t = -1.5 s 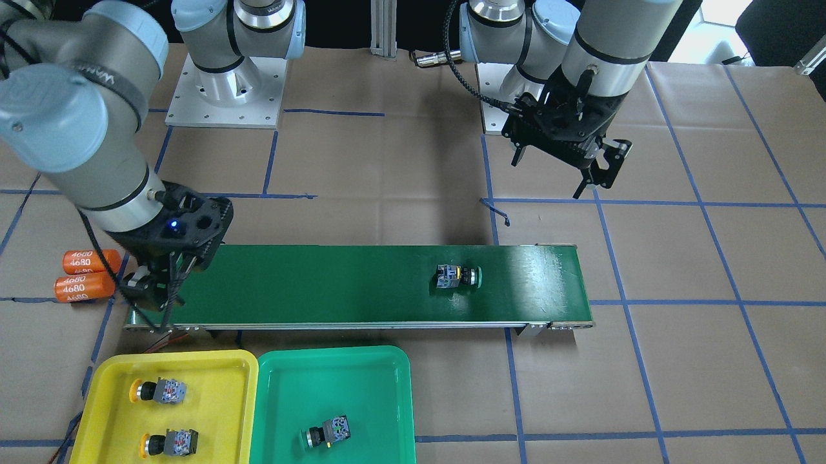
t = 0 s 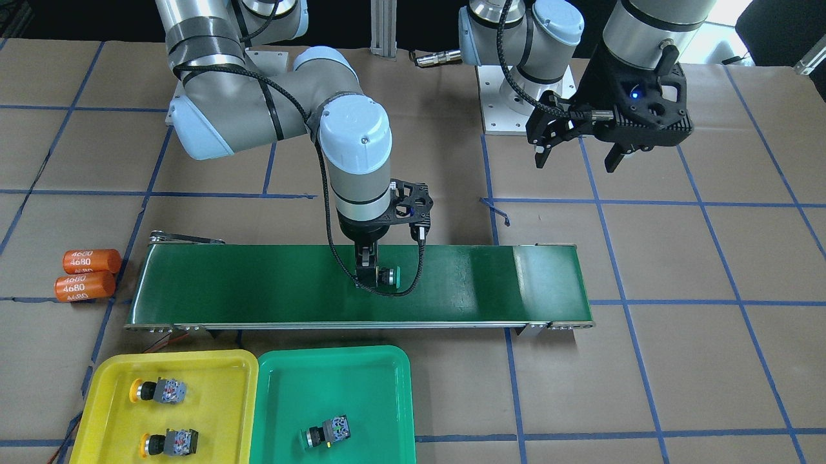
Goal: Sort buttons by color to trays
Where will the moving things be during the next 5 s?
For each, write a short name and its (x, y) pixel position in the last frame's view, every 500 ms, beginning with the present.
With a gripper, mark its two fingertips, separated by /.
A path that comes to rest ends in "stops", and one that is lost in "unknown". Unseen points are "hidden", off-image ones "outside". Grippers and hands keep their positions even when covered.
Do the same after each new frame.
green push button: (379, 277) (352, 278) (326, 284) (304, 302) (282, 321) (281, 343) (296, 368) (312, 392) (320, 406) stops
robot's right gripper: (368, 235)/(367, 280) (349, 238)/(349, 281) (320, 251)/(317, 290) (293, 272)/(291, 288) (266, 285)/(262, 303) (286, 379)/(283, 399) (315, 380)/(312, 410) (285, 323)/(259, 382) (247, 248)/(183, 285) (241, 162)/(170, 168) (226, 132)/(157, 129)

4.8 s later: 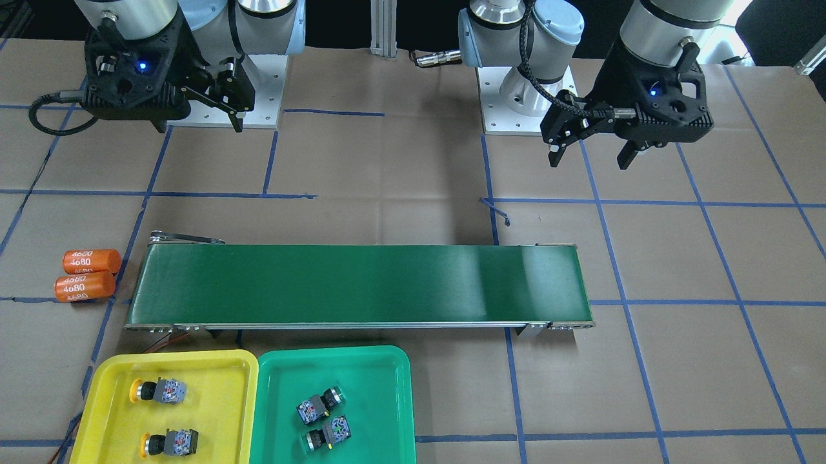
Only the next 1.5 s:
robot's right gripper: (236, 132)/(166, 132) (197, 163)/(129, 155) (205, 184)/(136, 176) (220, 181)/(150, 175)

